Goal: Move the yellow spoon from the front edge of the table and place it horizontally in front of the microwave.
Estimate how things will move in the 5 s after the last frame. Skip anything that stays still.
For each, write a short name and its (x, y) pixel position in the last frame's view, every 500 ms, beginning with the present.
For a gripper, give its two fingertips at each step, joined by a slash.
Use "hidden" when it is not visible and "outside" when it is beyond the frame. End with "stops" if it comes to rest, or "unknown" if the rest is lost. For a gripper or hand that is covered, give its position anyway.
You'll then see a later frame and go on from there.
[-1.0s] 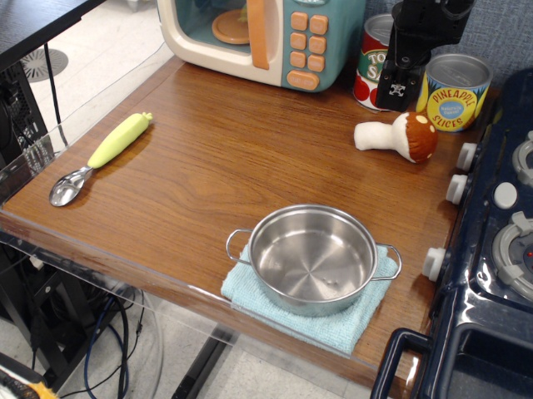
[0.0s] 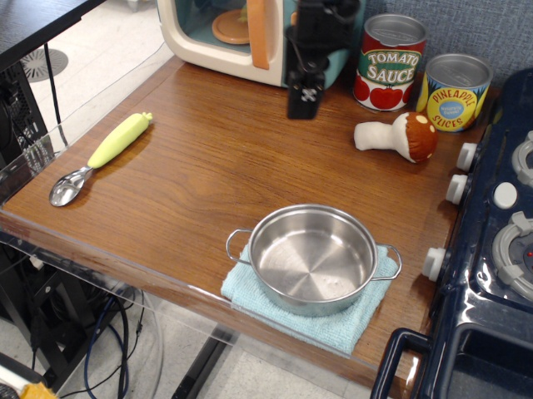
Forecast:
spoon with yellow-green handle: (103, 156) (103, 156) (103, 156) (103, 156) (103, 156) (102, 156) (92, 149) (149, 79) (207, 63) (248, 83) (281, 112)
black robot gripper: (302, 117)/(295, 81) (233, 118)/(211, 86) (156, 121)/(117, 93) (146, 140)/(106, 115) (141, 153)/(102, 133) (131, 152)/(104, 138) (119, 145)/(97, 135) (169, 83)/(156, 66) (212, 76)/(208, 59) (245, 98)/(249, 80) (279, 126)/(286, 109)

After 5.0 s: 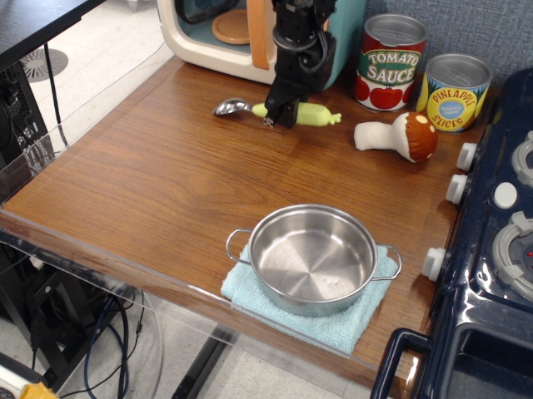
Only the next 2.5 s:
spoon with yellow-green handle: (281, 112) (275, 119) stops
black robot gripper: (279, 126)/(286, 109) (277, 133)/(287, 115) (273, 134)/(295, 102) (270, 102)/(291, 71) (257, 73)/(274, 45) (257, 73)/(274, 45)

